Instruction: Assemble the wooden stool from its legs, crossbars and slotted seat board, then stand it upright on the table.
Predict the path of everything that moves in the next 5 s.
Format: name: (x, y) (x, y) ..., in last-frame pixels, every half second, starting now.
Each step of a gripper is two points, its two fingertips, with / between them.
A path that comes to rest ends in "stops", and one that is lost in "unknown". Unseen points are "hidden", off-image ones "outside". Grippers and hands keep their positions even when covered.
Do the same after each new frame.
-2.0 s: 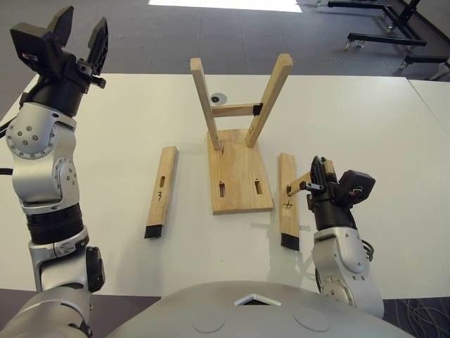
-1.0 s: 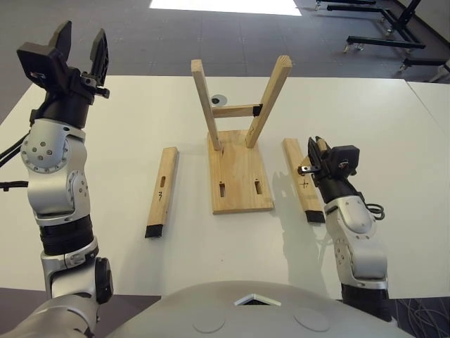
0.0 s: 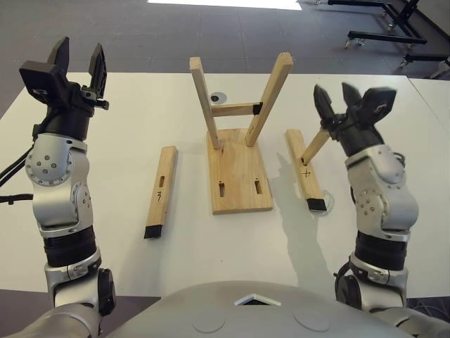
wooden leg marked 4 with crossbar: (309, 164) (309, 164) (310, 164) (300, 170) (289, 176) (284, 179) (286, 177) (288, 175) hidden hidden (206, 7)
left gripper: (67, 37)/(99, 43) (69, 44)/(100, 49) (70, 49)/(101, 55) (75, 62)/(106, 68) (80, 75)/(110, 81) (87, 83)/(116, 89) (96, 84)/(124, 91) (106, 77)/(132, 83) (119, 40)/(136, 40) (134, 11)/(149, 9) (146, 0)/(162, 0)
right gripper: (316, 85)/(344, 82) (343, 42)/(373, 41) (345, 32)/(373, 32) (325, 90)/(351, 88) (305, 148)/(328, 145) (292, 187)/(312, 183) (290, 196)/(307, 192) (292, 180)/(307, 177) (305, 68)/(325, 66) (274, 10)/(296, 3) (213, 31)/(233, 14)

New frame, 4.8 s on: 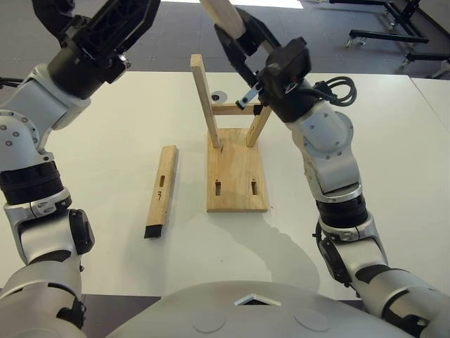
wooden leg marked 4 with crossbar: (214, 6) (194, 8) (177, 16) (167, 23) (163, 19) (161, 20) (159, 23) (158, 25) (155, 39) (166, 86) (176, 133)
left gripper: (146, 0)/(163, 0) (146, 0)/(161, 0) (145, 0)/(159, 0) (145, 0)/(152, 0) (146, 0)/(144, 0) (147, 0)/(146, 0) (148, 0)/(145, 0) (147, 0)/(144, 0) (146, 10)/(144, 12) (168, 59)/(170, 74) (189, 108)/(196, 136)
right gripper: (215, 25)/(237, 8) (209, 40)/(226, 23) (204, 58)/(217, 41) (203, 73)/(213, 57) (203, 74)/(214, 59) (202, 74)/(213, 58) (200, 80)/(209, 64) (198, 92)/(209, 74) (204, 134)/(218, 107) (246, 118)/(262, 91) (287, 101)/(306, 74)

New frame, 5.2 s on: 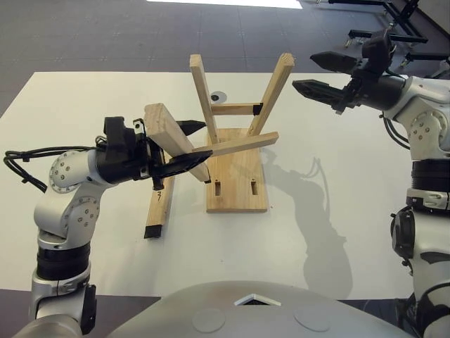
wooden leg marked 4 with crossbar: (190, 143) (204, 160) (214, 161) (213, 164) (213, 168) (213, 171) (213, 174) stops
wooden leg marked 3: (162, 192) (162, 192) (162, 192) (162, 192) (162, 192) (162, 192) (162, 192) (162, 192) (161, 192) (158, 190) (148, 183)
left gripper: (206, 124)/(213, 152) (215, 144)/(220, 168) (226, 144)/(230, 169) (226, 148)/(230, 174) (227, 153)/(229, 178) (225, 155)/(228, 184) (220, 155)/(225, 191) (212, 162)/(216, 209) (167, 177)/(180, 215) (137, 187)/(169, 190) (133, 184)/(157, 185)
right gripper: (292, 83)/(310, 57) (288, 87)/(306, 60) (283, 90)/(301, 62) (292, 73)/(315, 55) (300, 57)/(330, 48) (303, 50)/(334, 45) (301, 51)/(333, 46) (303, 54)/(335, 50) (305, 65)/(337, 63) (302, 88)/(333, 87) (301, 89)/(331, 90)

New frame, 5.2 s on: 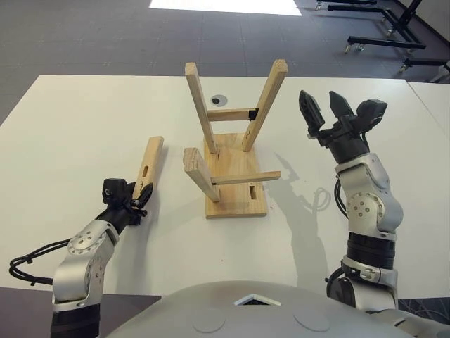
wooden leg marked 3: (144, 180) (106, 60) (199, 41) (230, 50) (235, 56) (246, 55) (286, 61) (298, 120) (299, 144) (306, 149) (305, 152)
left gripper: (132, 183)/(153, 183) (89, 75)/(117, 82) (175, 56)/(189, 74) (205, 63)/(214, 83) (210, 69)/(219, 89) (202, 63)/(209, 84) (157, 32)/(167, 55) (123, 50)/(141, 82) (123, 56)/(142, 90) (117, 54)/(137, 90) (108, 57)/(128, 93)
right gripper: (301, 90)/(330, 91) (315, 37)/(338, 38) (278, 10)/(288, 5) (251, 9)/(251, 0) (234, 13)/(227, 1) (241, 13)/(239, 3) (276, 32)/(283, 23) (274, 121)/(282, 105) (275, 149)/(281, 132) (281, 158)/(284, 139) (281, 162)/(283, 142)

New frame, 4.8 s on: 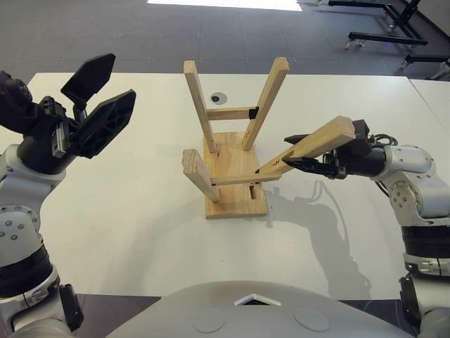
wooden leg marked 4 with crossbar: (213, 176) (213, 176) (212, 177) (211, 178) (211, 178) (211, 177) (210, 174) (206, 173) stops
wooden leg marked 3: (305, 149) (306, 157) (307, 163) (308, 169) (308, 170) (306, 170) (301, 166) (295, 164) (294, 164) (295, 166) (290, 164)
left gripper: (115, 55)/(135, 91) (99, 59)/(118, 95) (100, 63)/(118, 99) (101, 67)/(119, 102) (105, 70)/(124, 105) (110, 74)/(129, 108) (117, 78)/(137, 112) (127, 83)/(146, 117) (157, 108)/(175, 145) (163, 106)/(179, 137) (162, 108)/(177, 139)
right gripper: (282, 159)/(284, 139) (281, 165)/(283, 145) (281, 174)/(282, 152) (281, 182)/(282, 158) (281, 184)/(281, 161) (280, 184)/(278, 162) (277, 180)/(275, 159) (271, 178)/(269, 158) (270, 179)/(268, 158) (271, 181)/(269, 159) (268, 178)/(265, 157)

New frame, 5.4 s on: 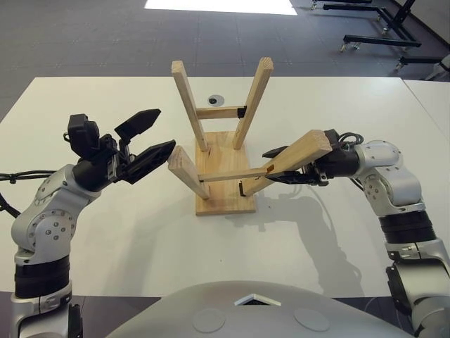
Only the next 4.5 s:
wooden stool seat with two legs attached: (224, 150) (219, 150) (215, 150) (211, 151) (211, 151) (211, 151) (210, 150) (217, 154) (248, 172) (251, 161)
wooden leg marked 4 with crossbar: (201, 173) (196, 171) (191, 169) (186, 168) (188, 168) (186, 167) (185, 167) (187, 168) (195, 171) (202, 159)
wooden leg marked 3: (287, 163) (281, 161) (276, 159) (271, 157) (266, 158) (263, 157) (261, 155) (261, 167) (265, 210) (275, 189)
left gripper: (160, 110)/(176, 141) (156, 119)/(172, 148) (152, 127)/(168, 155) (148, 136)/(164, 162) (150, 135)/(166, 162) (148, 136)/(164, 162) (147, 136)/(163, 162) (152, 136)/(167, 162) (164, 136)/(179, 161) (164, 134)/(181, 158)
right gripper: (265, 176)/(262, 156) (260, 174)/(257, 154) (255, 172)/(252, 153) (250, 170)/(247, 151) (245, 174)/(241, 154) (242, 174)/(238, 154) (240, 173)/(236, 153) (239, 186)/(233, 164) (238, 231)/(228, 202) (259, 207)/(246, 175)

